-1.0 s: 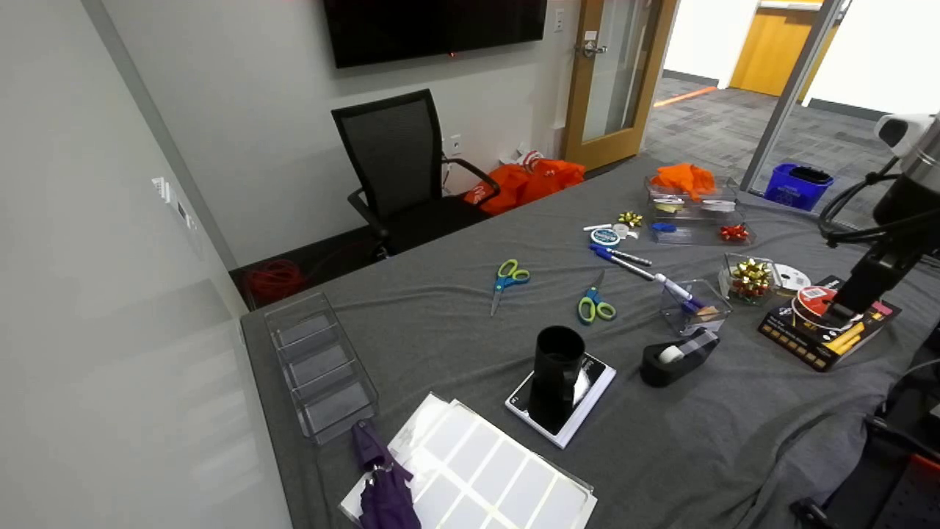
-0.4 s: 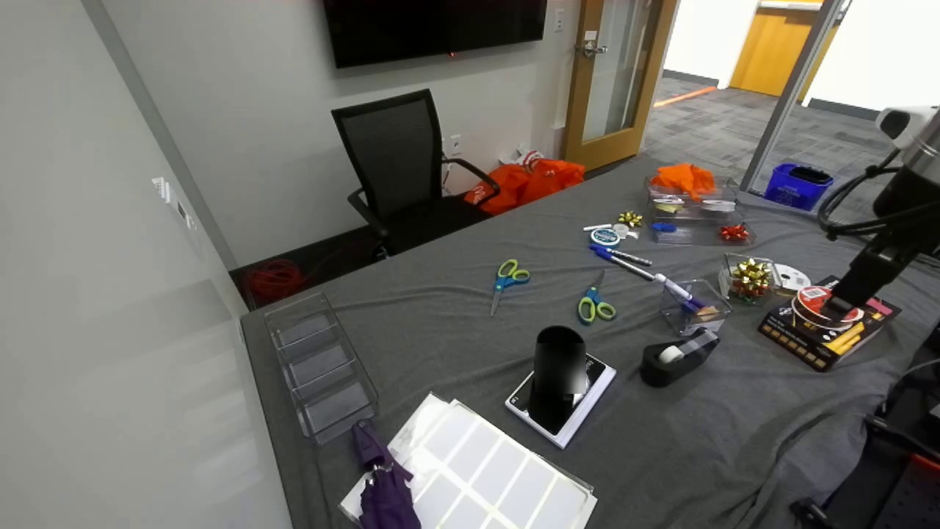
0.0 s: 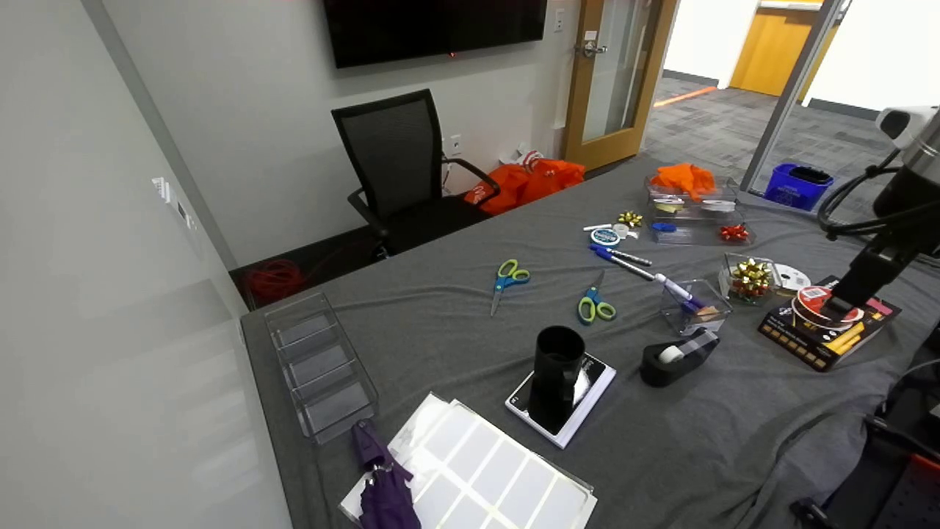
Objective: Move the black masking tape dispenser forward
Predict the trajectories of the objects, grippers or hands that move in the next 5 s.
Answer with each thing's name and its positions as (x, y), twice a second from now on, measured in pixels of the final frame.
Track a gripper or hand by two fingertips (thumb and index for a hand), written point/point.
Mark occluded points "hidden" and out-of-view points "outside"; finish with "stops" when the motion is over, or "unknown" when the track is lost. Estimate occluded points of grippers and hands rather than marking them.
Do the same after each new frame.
gripper: (860, 274)/(831, 310) (839, 280)/(800, 308) (838, 281)/(799, 309) (832, 300)/(772, 307) (786, 312)/(722, 296) (748, 340)/(690, 313) (716, 338)/(671, 305) (708, 339)/(669, 306) (705, 343)/(666, 310) (703, 366)/(664, 333) (703, 375)/(664, 342)

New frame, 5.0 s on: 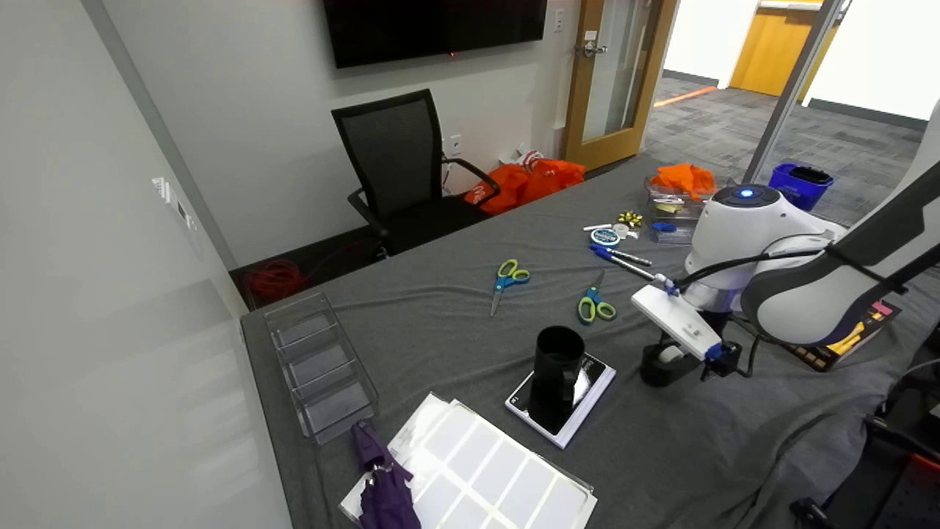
black tape dispenser: (680, 357) (680, 357) (680, 357) (680, 359) (678, 356) (664, 341) (640, 311) (607, 277) (592, 270) (580, 274) (572, 270)
human hand: outside outside outside outside outside outside outside (865, 147)/(852, 154) (855, 148)/(840, 157) (843, 152)/(826, 161) (838, 160)/(820, 168)
gripper: (703, 375)/(664, 342) (701, 371)/(663, 338) (693, 378)/(656, 345) (679, 378)/(656, 355) (678, 377)/(655, 354) (668, 363)/(644, 340) (640, 327)/(621, 305) (607, 294)/(591, 273) (596, 286)/(575, 270) (589, 288)/(565, 276) (582, 281)/(558, 272)

